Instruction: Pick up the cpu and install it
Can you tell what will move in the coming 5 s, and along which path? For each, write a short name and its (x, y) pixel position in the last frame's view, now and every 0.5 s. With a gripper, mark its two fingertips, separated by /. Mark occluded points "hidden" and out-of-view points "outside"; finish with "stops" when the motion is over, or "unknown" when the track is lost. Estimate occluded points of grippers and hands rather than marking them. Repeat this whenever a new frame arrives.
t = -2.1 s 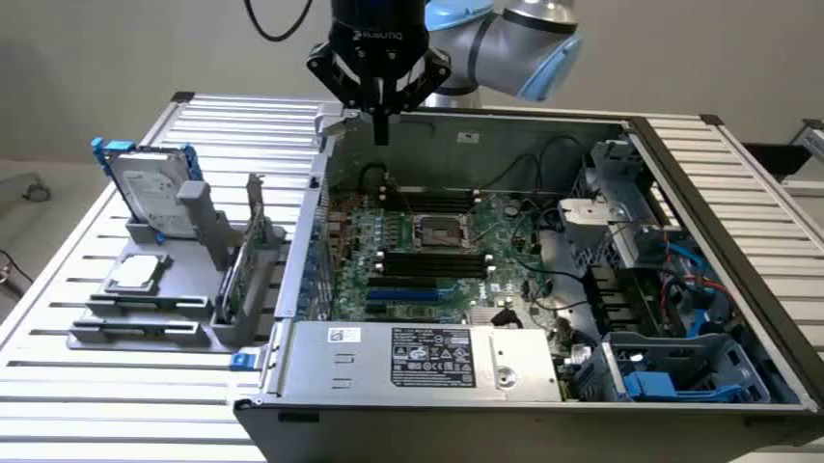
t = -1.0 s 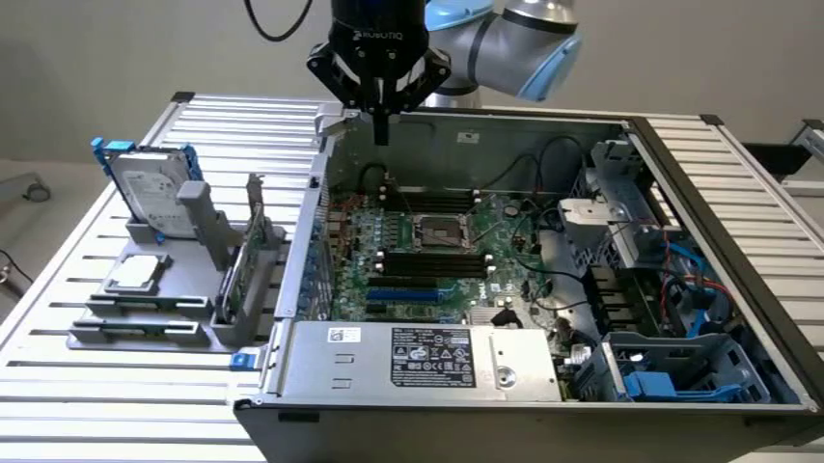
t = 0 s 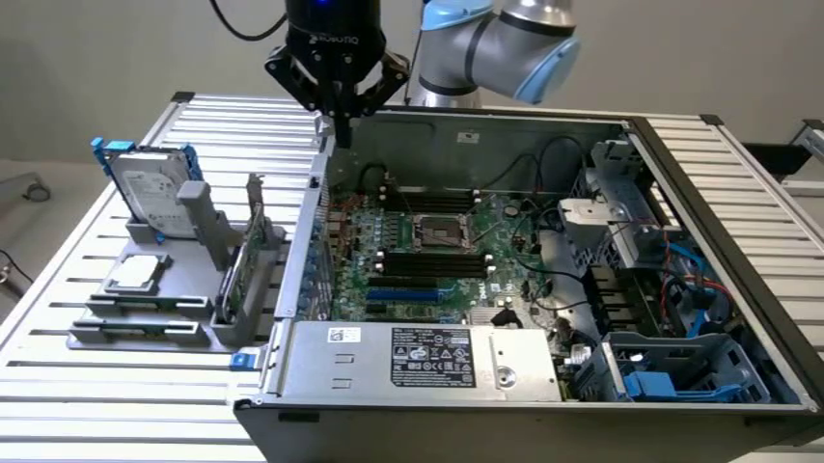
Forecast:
gripper: (346, 143)/(345, 143) (324, 146)/(323, 146) (303, 149)/(302, 149) (281, 153)/(280, 152) (260, 156)/(259, 156) (239, 159)/(238, 159) (218, 162)/(217, 162) (197, 165)/(196, 165) (176, 167)/(175, 167) (154, 170)/(153, 170) (133, 172)/(132, 172)

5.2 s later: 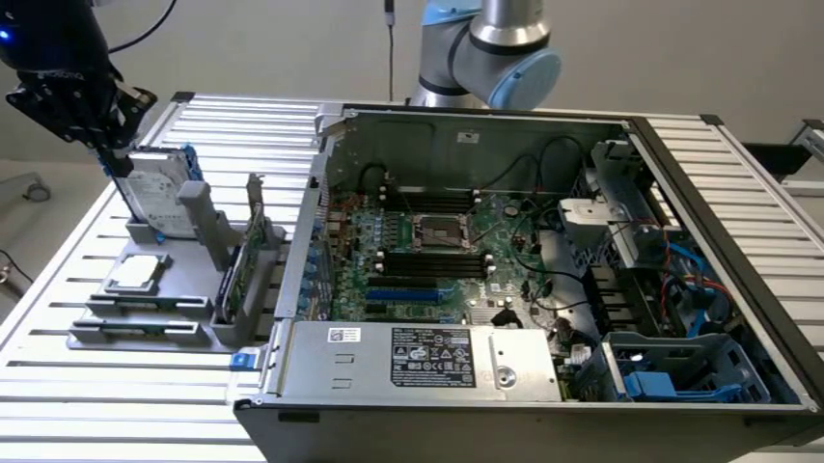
gripper: (125, 173)/(124, 173) (105, 175)/(104, 175) (98, 173)/(97, 173) (98, 173)/(97, 173) (98, 173)/(97, 173) (99, 173)/(96, 173) (109, 174)/(85, 172) (117, 174)/(76, 171) (120, 179)/(70, 175) (117, 185)/(67, 181) (115, 191)/(66, 187)

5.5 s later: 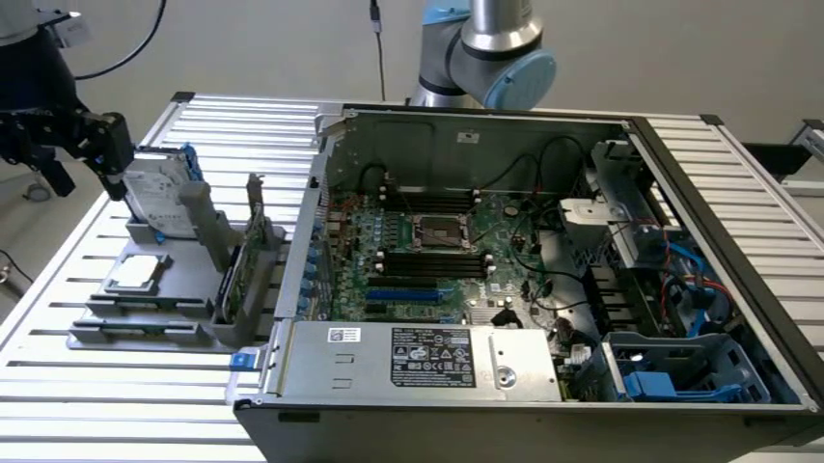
gripper: (118, 197)/(70, 193) (122, 202)/(74, 199) (126, 207)/(79, 204) (129, 213)/(83, 209) (133, 218)/(87, 214) (136, 223)/(91, 219) (139, 227)/(95, 224) (142, 232)/(98, 229) (145, 238)/(101, 235) (148, 244)/(104, 242) (152, 251)/(108, 249)

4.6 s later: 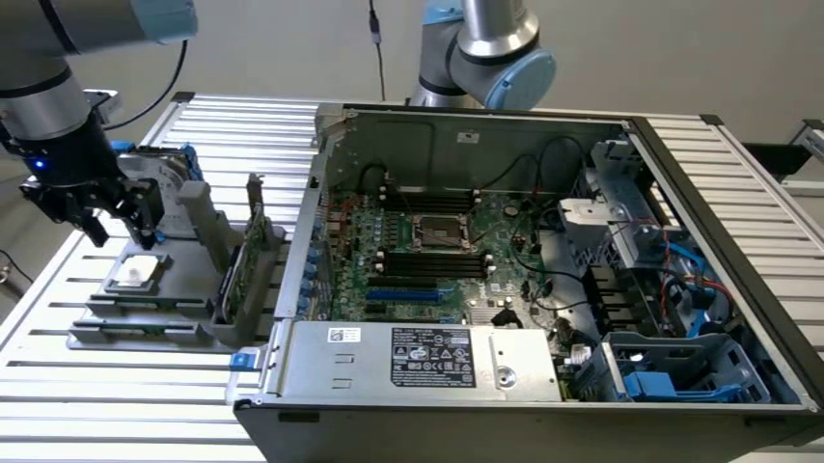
gripper: (148, 246)/(105, 243) (152, 252)/(109, 251) (156, 258)/(112, 257) (157, 262)/(113, 261) (157, 264)/(113, 263) (158, 269)/(114, 267) stops

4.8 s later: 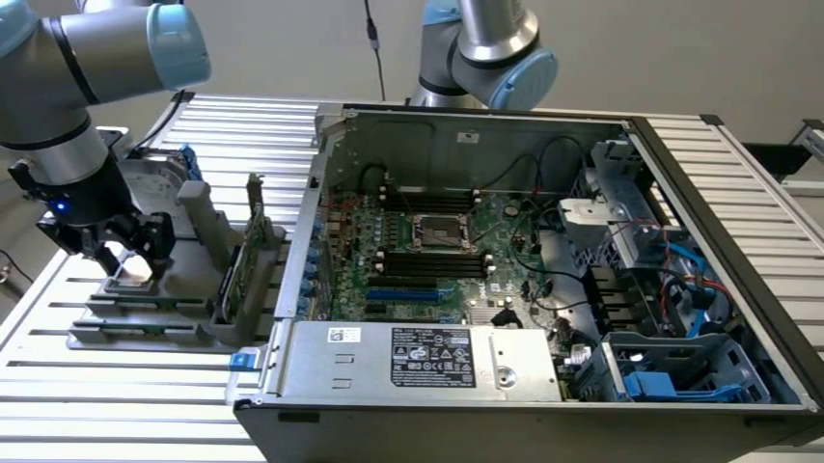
silver cpu: (135, 273) (135, 273) (135, 273) (135, 272) (135, 272) (132, 265) (127, 256) (121, 245) (119, 232) (120, 219) (121, 205)
gripper: (159, 273)/(116, 272) (159, 273)/(116, 272) (157, 274)/(120, 273) (157, 274)/(120, 273) (155, 273)/(120, 272) (153, 268)/(118, 267) (148, 260)/(112, 258) (141, 248)/(104, 247) (133, 236)/(95, 235) (127, 223)/(87, 222) (131, 209)/(90, 208)

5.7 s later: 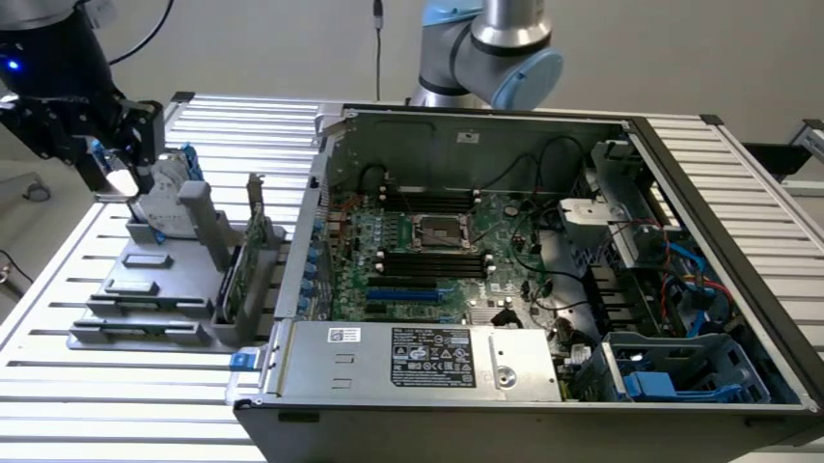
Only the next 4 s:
silver cpu: (122, 186) (139, 179) (156, 171) (173, 163) (189, 156) (211, 155) (232, 154) (253, 152) (270, 150)
gripper: (146, 189)/(103, 187) (160, 177)/(116, 175) (178, 168)/(132, 165) (196, 161)/(151, 159) (217, 158)/(171, 155) (238, 157)/(192, 154) (259, 156)/(213, 153) (279, 154)/(234, 151) (300, 152)/(255, 150)

